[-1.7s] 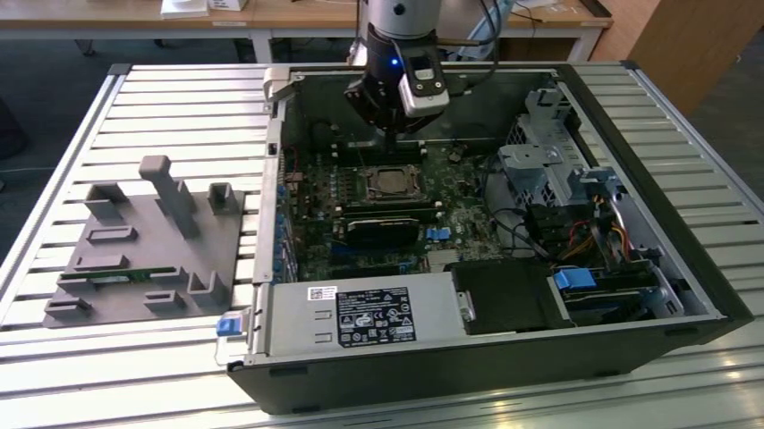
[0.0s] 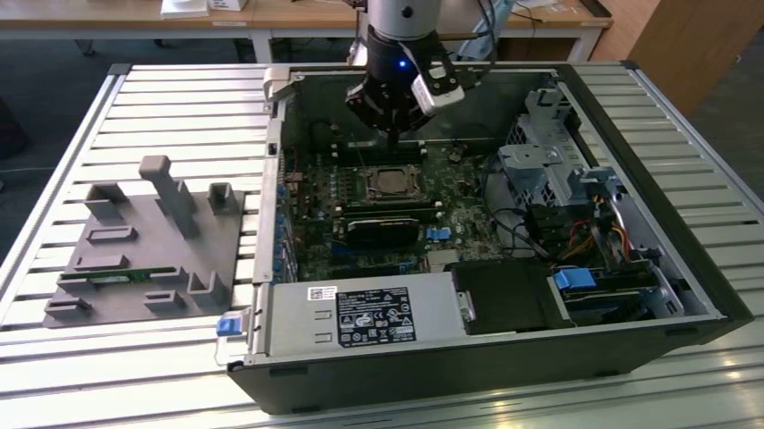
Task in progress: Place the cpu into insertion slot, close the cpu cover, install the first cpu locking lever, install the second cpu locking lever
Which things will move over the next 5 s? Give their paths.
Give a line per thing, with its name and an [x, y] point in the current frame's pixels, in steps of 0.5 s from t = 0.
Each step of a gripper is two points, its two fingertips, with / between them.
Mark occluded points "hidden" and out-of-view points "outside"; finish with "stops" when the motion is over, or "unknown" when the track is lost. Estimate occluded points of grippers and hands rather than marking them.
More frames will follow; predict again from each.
gripper: [391, 157]/[390, 157] [391, 157]/[390, 157] [389, 157]/[389, 157] [381, 158]/[380, 158] [372, 159]/[371, 159] [370, 159]/[370, 159] [369, 159]/[368, 159] [367, 159]/[367, 159] [366, 159]/[365, 159] stops

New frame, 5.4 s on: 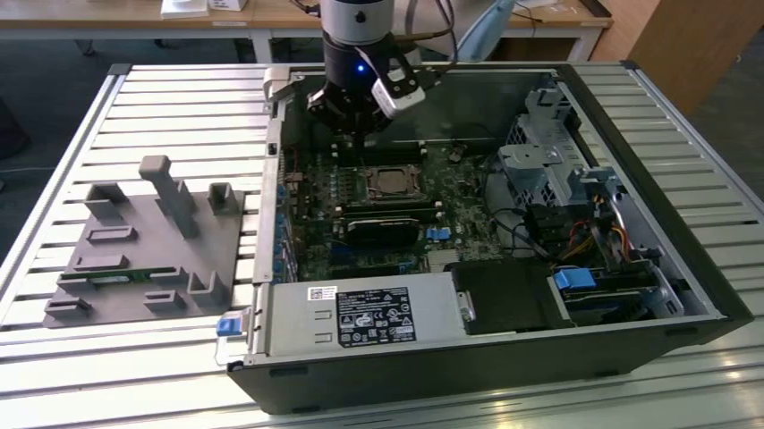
first metal CPU locking lever: [361, 155] [361, 155] [361, 155] [361, 155] [361, 155] [363, 155] [370, 156] [376, 157] [383, 158] stops
gripper: [358, 159]/[358, 159] [353, 159]/[353, 159] [349, 156]/[348, 156] [346, 153]/[346, 153] [346, 152]/[346, 152] [353, 151]/[352, 151] [362, 151]/[362, 151] [376, 150]/[375, 151] stops

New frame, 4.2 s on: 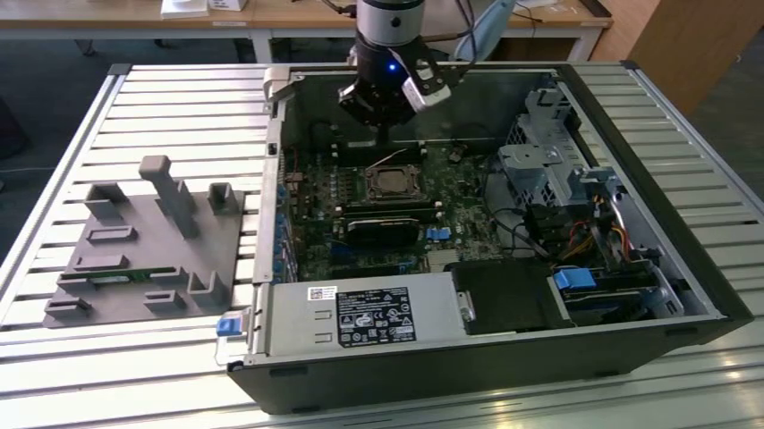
gripper: [381, 149]/[381, 149] [381, 151]/[380, 151] [381, 152]/[381, 152] [382, 153]/[381, 153] [383, 154]/[383, 154] [384, 155]/[384, 155] [387, 156]/[387, 156] [389, 156]/[388, 156] stops

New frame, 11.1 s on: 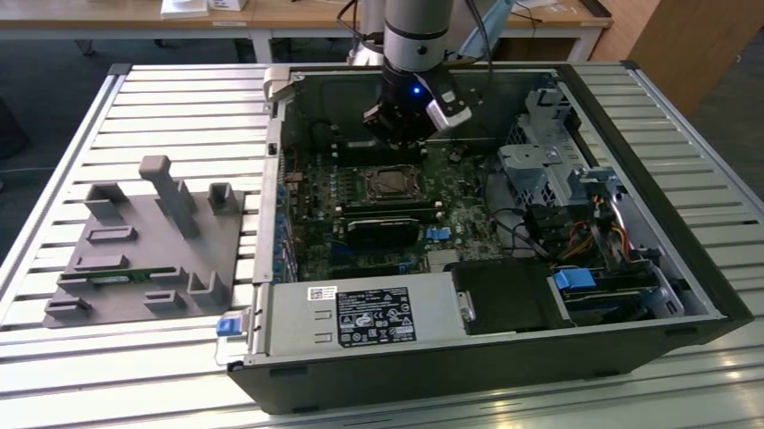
gripper: [399, 164]/[399, 164] [399, 165]/[399, 165] [400, 166]/[399, 166] [400, 169]/[400, 169] [401, 174]/[401, 174] [402, 179]/[402, 179] [402, 181]/[402, 181] [403, 179]/[402, 179] [404, 172]/[403, 172] [404, 175]/[404, 175] [406, 181]/[405, 181]

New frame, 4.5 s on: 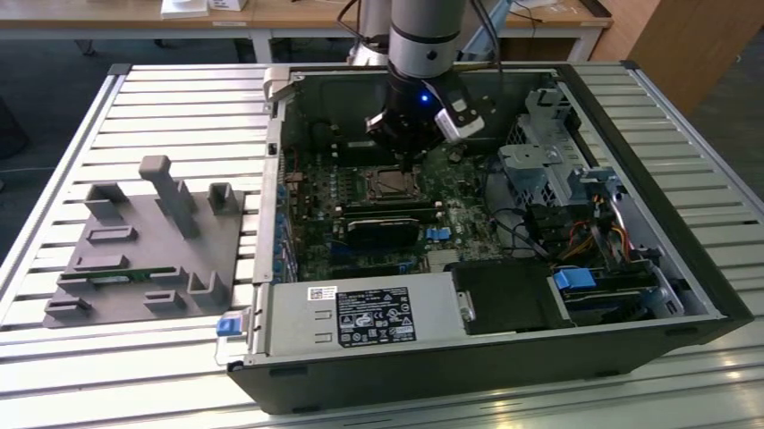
gripper: [404, 175]/[404, 175] [406, 181]/[405, 181] [406, 185]/[405, 185] [407, 190]/[406, 190] [405, 192]/[404, 192] [400, 194]/[399, 194] [392, 196]/[392, 196] [388, 199]/[387, 199] [387, 203]/[387, 203] stops

